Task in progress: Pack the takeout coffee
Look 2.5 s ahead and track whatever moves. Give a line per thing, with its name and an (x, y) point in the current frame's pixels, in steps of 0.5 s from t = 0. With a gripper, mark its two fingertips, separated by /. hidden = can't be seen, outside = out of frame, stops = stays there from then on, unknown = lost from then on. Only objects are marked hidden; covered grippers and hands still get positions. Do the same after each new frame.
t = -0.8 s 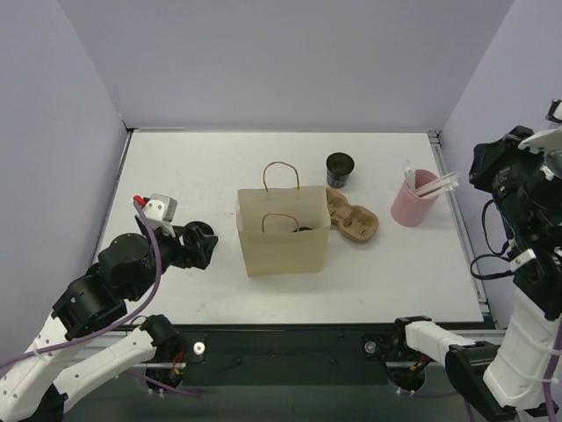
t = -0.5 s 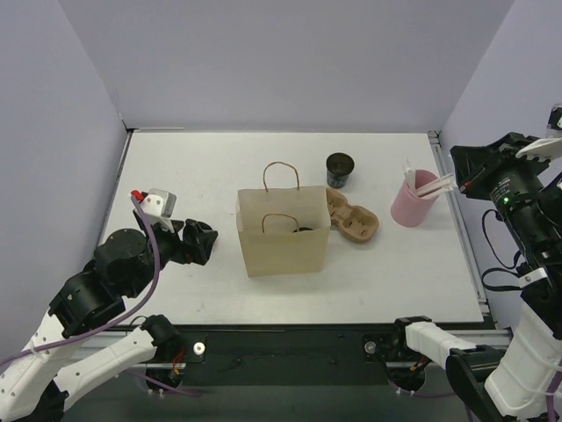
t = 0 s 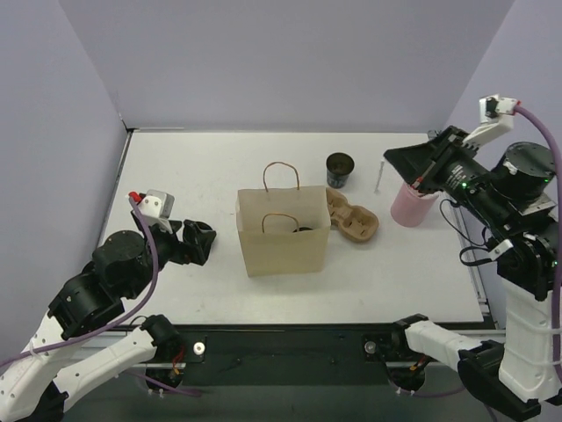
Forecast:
white wrapped straw: (379, 177) (284, 189) hidden hidden hidden hidden
robot's left gripper: (181, 222)/(215, 231) (177, 223)/(211, 230) (169, 226)/(203, 232) (179, 211)/(213, 220) (183, 202)/(215, 214) (183, 202)/(216, 215)
robot's right gripper: (385, 152)/(385, 152) (288, 173)/(288, 173) (266, 189)/(274, 188) (295, 195)/(330, 188) (327, 203)/(362, 201) (332, 201)/(367, 201)

